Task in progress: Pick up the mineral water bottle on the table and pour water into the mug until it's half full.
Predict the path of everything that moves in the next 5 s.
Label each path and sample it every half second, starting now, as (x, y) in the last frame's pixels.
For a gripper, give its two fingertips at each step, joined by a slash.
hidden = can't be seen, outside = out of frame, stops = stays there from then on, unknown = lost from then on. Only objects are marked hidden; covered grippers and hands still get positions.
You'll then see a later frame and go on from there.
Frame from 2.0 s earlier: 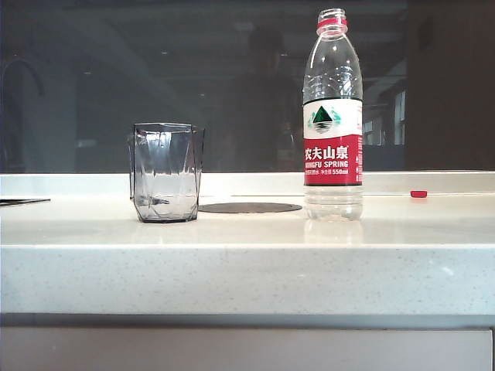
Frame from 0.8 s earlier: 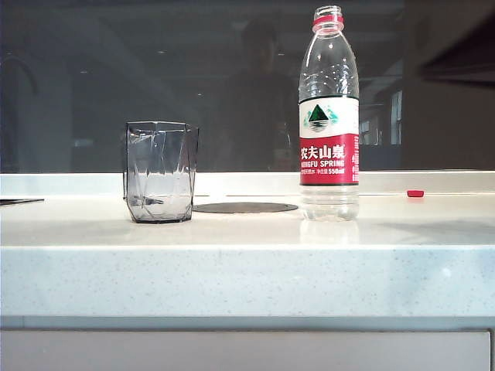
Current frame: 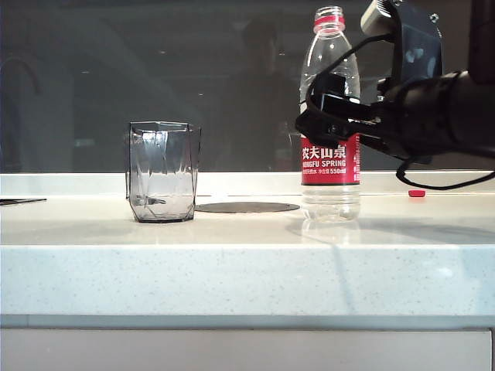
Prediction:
clear water bottle with red and white label: (332, 117) (332, 117) (332, 117) (332, 117) (332, 117) (331, 117) (328, 117) (328, 96) (309, 97) (278, 115) (276, 117)
robot's left gripper: outside outside outside outside (18, 100)/(18, 100) (18, 100)/(18, 100) (18, 100)/(18, 100) (17, 130)/(17, 130) (18, 90)/(18, 90) outside outside
robot's right gripper: (299, 125)/(357, 136) (299, 133)/(358, 143) (294, 141)/(352, 149) (293, 139)/(351, 148) (293, 141)/(351, 149) (304, 142)/(341, 148) (309, 143)/(335, 145) (314, 123)/(339, 118) (299, 124)/(322, 115) (280, 145)/(298, 128) (281, 146)/(296, 126)

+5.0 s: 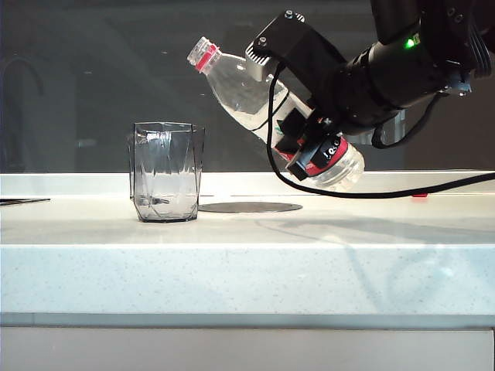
clear water bottle with red and white label: (275, 117) (276, 118) (272, 116) (272, 119) (271, 117) (267, 105) (267, 110) (270, 110) (275, 109) (277, 103) (278, 104)
robot's right gripper: (281, 146)/(296, 126) (283, 136)/(295, 115) (285, 142)/(294, 119) (286, 142)/(293, 118) (288, 141)/(293, 116) (282, 127)/(287, 102) (284, 127)/(285, 101) (289, 127)/(289, 101) (292, 126)/(293, 97) (293, 121)/(293, 92) (294, 120)/(293, 91)

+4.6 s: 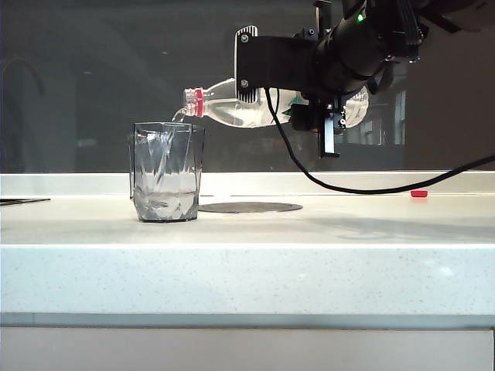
clear water bottle with red and white label: (278, 104) (278, 104) (278, 103) (278, 103) (276, 102) (272, 99) (276, 88) (308, 83) (362, 100) (382, 111) (375, 120)
robot's right gripper: (293, 121)/(293, 92) (294, 120)/(293, 91) (294, 119)/(293, 90) (294, 119)/(293, 90) (293, 119)/(293, 90) (284, 121)/(290, 94) (283, 117)/(301, 96) (305, 120)/(333, 116) (354, 127)/(384, 131) (357, 140)/(389, 145) (350, 143)/(391, 149)

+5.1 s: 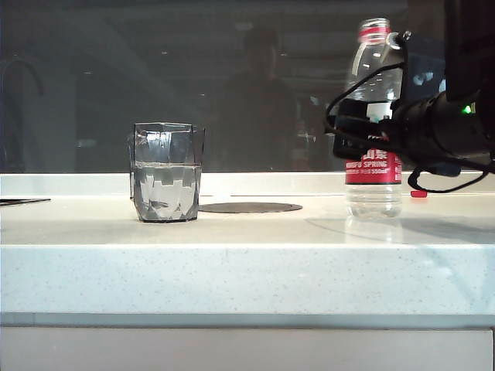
robot's right gripper: (343, 144)/(398, 153) (345, 155)/(408, 163) (347, 129)/(413, 144) (324, 82)/(339, 88) (293, 69)/(295, 71) (292, 101)/(294, 102) (361, 22)/(363, 22) (484, 25)/(486, 25) outside outside outside

